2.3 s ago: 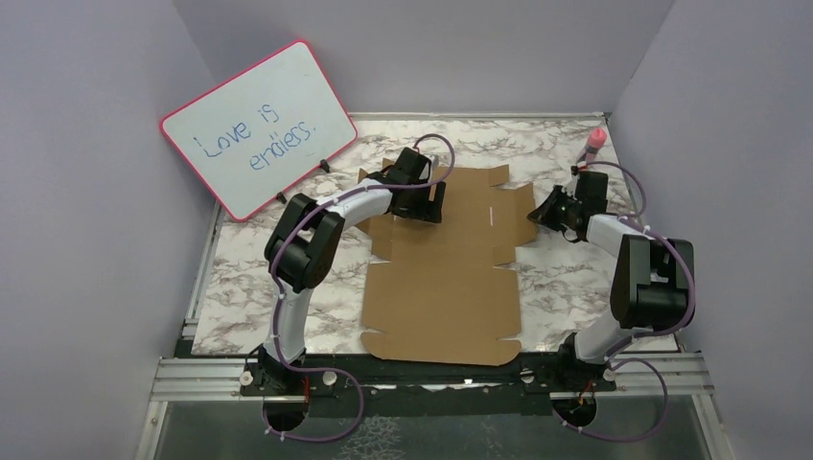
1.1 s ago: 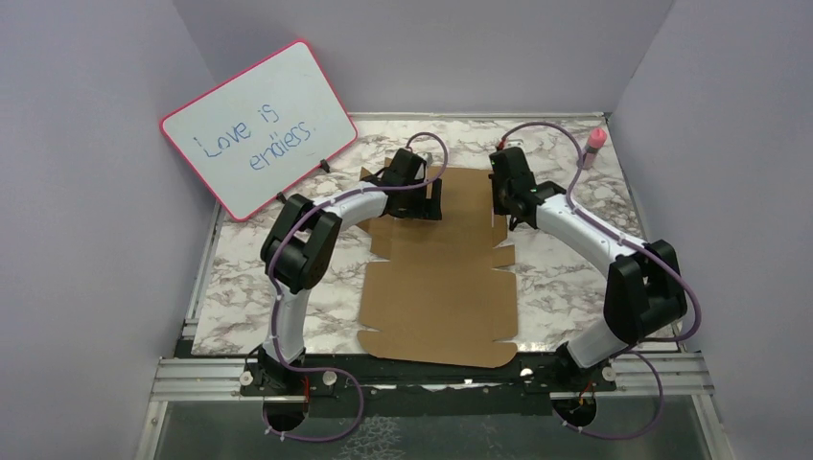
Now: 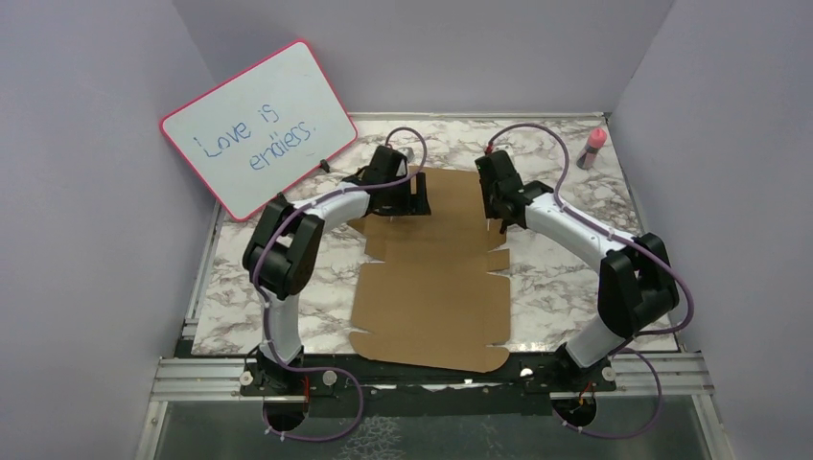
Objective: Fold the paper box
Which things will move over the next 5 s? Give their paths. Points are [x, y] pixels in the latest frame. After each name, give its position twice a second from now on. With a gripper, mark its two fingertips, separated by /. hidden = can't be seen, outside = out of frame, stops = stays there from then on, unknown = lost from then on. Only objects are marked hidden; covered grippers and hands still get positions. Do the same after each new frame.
robot's left gripper: [403, 212]/[428, 211] [336, 177]/[363, 171] [333, 181]/[358, 175] [340, 191]/[362, 186] [349, 198]/[367, 194] [357, 198]/[362, 198] [358, 198]/[360, 198] [363, 192]/[364, 192] stops
robot's right gripper: [495, 207]/[508, 205] [477, 171]/[503, 165] [454, 160]/[475, 149] [450, 176]/[464, 166] [450, 181]/[457, 175] [451, 179]/[452, 179] [450, 174]/[454, 164] [448, 182]/[455, 169] [448, 188]/[452, 179] [449, 183]/[449, 183] [454, 175]/[454, 175]

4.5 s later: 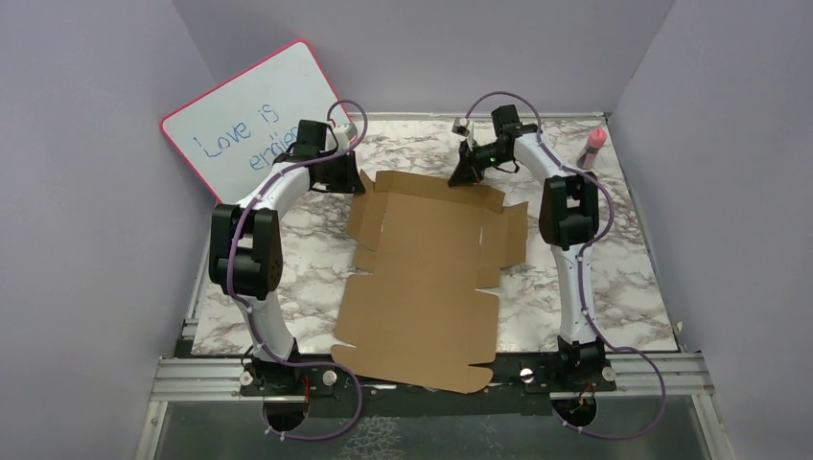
brown cardboard box: [426, 278] [428, 272] [428, 274] [428, 274] [428, 270] [428, 264] [429, 255] [429, 255] [425, 257] [426, 255] [429, 242]
robot's left gripper: [362, 190]/[364, 190] [360, 189]/[364, 189] [348, 188]/[364, 188] [330, 176]/[351, 173] [340, 166]/[357, 160] [378, 162]/[383, 161] [379, 178]/[386, 177] [355, 207]/[370, 202] [352, 233]/[370, 227] [368, 233]/[373, 232] [378, 213]/[383, 213]
robot's right gripper: [449, 183]/[449, 183] [454, 176]/[454, 176] [451, 179]/[451, 179] [450, 178]/[450, 178] [451, 173]/[451, 173] [448, 169]/[448, 169] [449, 163]/[449, 163] [446, 164]/[446, 164] [442, 167]/[442, 167] [442, 166]/[442, 166] [441, 153]/[441, 153]

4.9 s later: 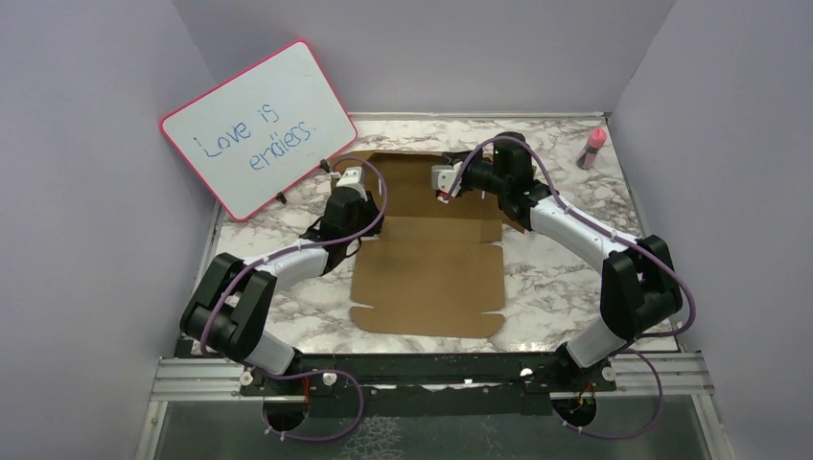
robot's left gripper: [377, 215]/[382, 215] [370, 201]/[381, 201] [320, 171]/[335, 166] [319, 160]/[338, 155] [339, 173]/[352, 170] [354, 184]/[359, 183] [364, 195]/[369, 195] [361, 204]/[370, 203] [334, 178]/[351, 174] [286, 166]/[304, 159] [321, 177]/[335, 173]
robot's right gripper: [441, 155]/[441, 155] [442, 153]/[442, 153] [440, 158]/[440, 158] [437, 169]/[437, 169] [439, 171]/[439, 171] [440, 173]/[440, 173] [437, 180]/[437, 180] [436, 192]/[436, 192] stops

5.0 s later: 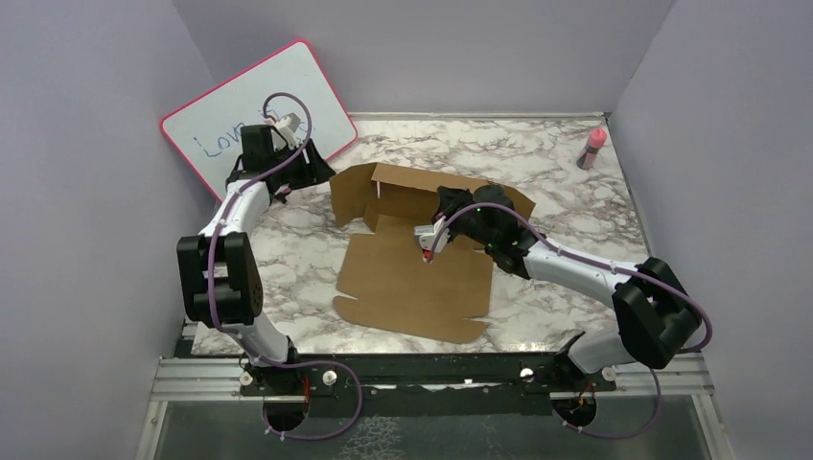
robot's left gripper: [320, 176]/[335, 173] [349, 204]/[361, 202] [357, 201]/[369, 203] [355, 190]/[370, 196] [355, 187]/[373, 195] [351, 195]/[369, 203] [353, 200]/[372, 207] [357, 191]/[375, 198] [362, 184]/[379, 191] [363, 181]/[377, 184] [363, 180]/[372, 180]

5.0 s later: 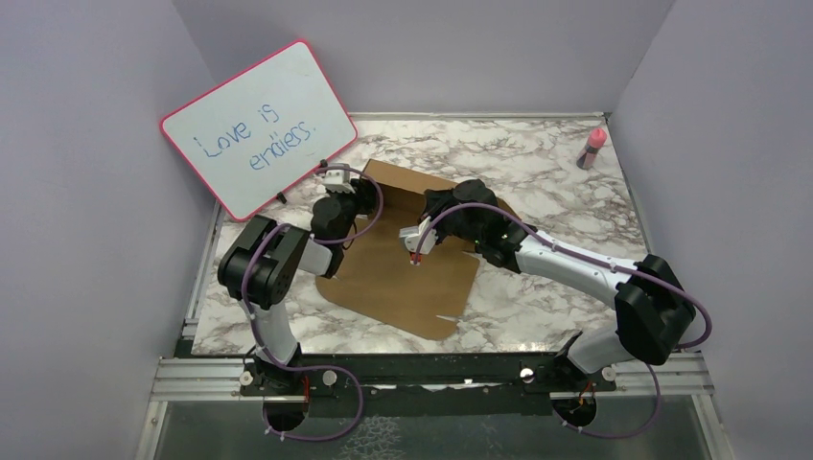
brown cardboard box: [409, 248] [409, 248] [406, 250] [403, 251] [403, 252] [401, 253] [399, 256] [398, 261] [397, 266] [401, 266] [404, 266]
robot's left gripper: [363, 180]/[372, 180] [360, 181]/[366, 180] [356, 183]/[365, 180] [351, 188]/[367, 183] [349, 191]/[367, 187] [353, 192]/[363, 189] [349, 197]/[362, 193] [331, 203]/[353, 195] [324, 209]/[348, 198] [329, 187]/[351, 176] [341, 183]/[365, 173]
robot's right gripper: [424, 194]/[424, 194] [422, 194]/[422, 194] [422, 195]/[422, 195] [422, 195]/[422, 195] [422, 196]/[422, 196] [420, 197]/[420, 197] [418, 198]/[418, 198] [419, 202]/[418, 196] [418, 204]/[422, 185] [421, 204]/[437, 180] [453, 203]/[481, 197]

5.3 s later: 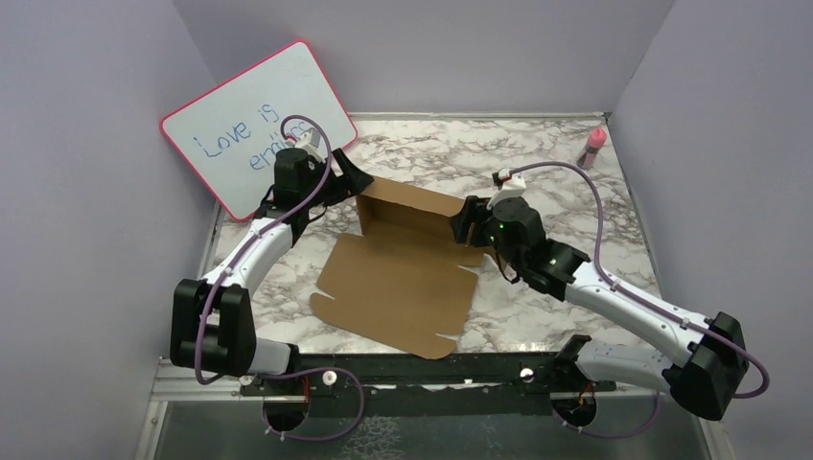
robot's left gripper: [350, 187]/[372, 178] [358, 192]/[373, 186] [337, 201]/[358, 193] [324, 162]/[353, 157] [396, 165]/[424, 170] [406, 164]/[433, 171] [410, 171]/[435, 178] [410, 172]/[436, 177] [402, 165]/[430, 169] [394, 159]/[424, 167] [395, 172]/[425, 184]
robot's right gripper: [451, 217]/[474, 217] [437, 214]/[458, 213] [422, 195]/[444, 191] [439, 212]/[466, 208] [449, 220]/[473, 222] [448, 227]/[470, 231] [446, 224]/[453, 224] [436, 225]/[441, 223] [444, 227]/[460, 220] [468, 205]/[496, 196] [484, 198]/[507, 194]

